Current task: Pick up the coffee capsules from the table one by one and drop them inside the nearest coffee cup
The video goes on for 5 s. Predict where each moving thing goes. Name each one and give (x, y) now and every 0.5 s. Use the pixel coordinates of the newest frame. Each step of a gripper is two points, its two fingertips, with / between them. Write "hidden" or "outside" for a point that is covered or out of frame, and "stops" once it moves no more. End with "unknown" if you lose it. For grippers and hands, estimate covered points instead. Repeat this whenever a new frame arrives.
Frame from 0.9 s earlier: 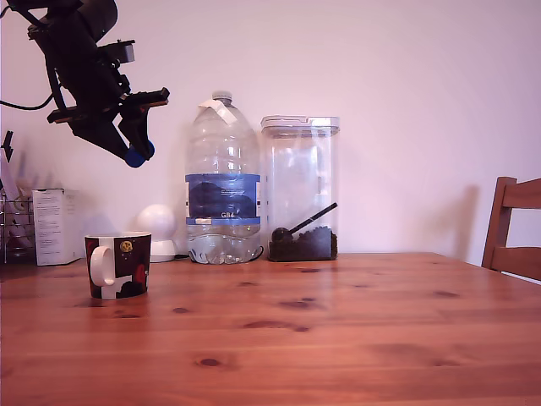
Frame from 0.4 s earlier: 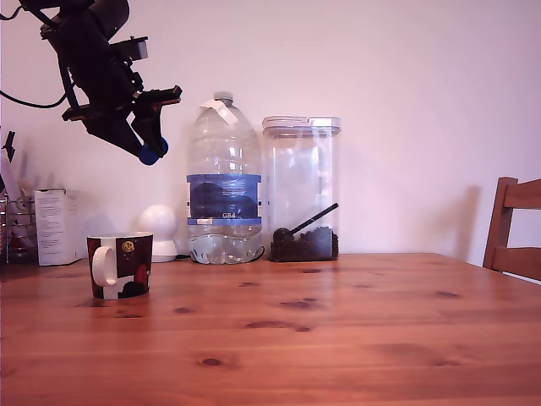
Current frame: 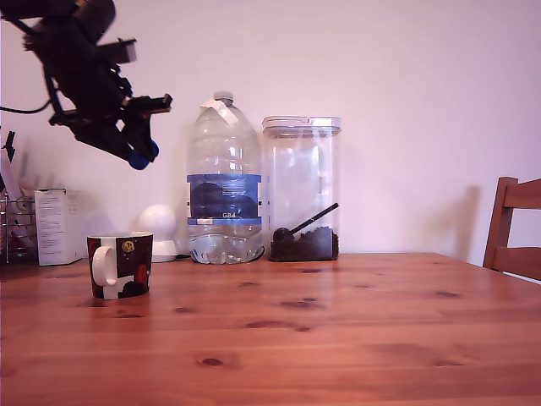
blue coffee capsule: (143, 155) (119, 174) (113, 183) (117, 185) (121, 189) (113, 225) (115, 223) hidden hidden hidden hidden
black robot gripper: (132, 161)/(152, 161) (108, 181)/(129, 181) (101, 189)/(123, 190) (105, 191)/(127, 192) (108, 194)/(132, 196) (100, 228)/(124, 231) (101, 227)/(125, 230) (104, 225)/(134, 225) (123, 184)/(131, 184) (107, 135)/(116, 134) (58, 126)/(67, 123)

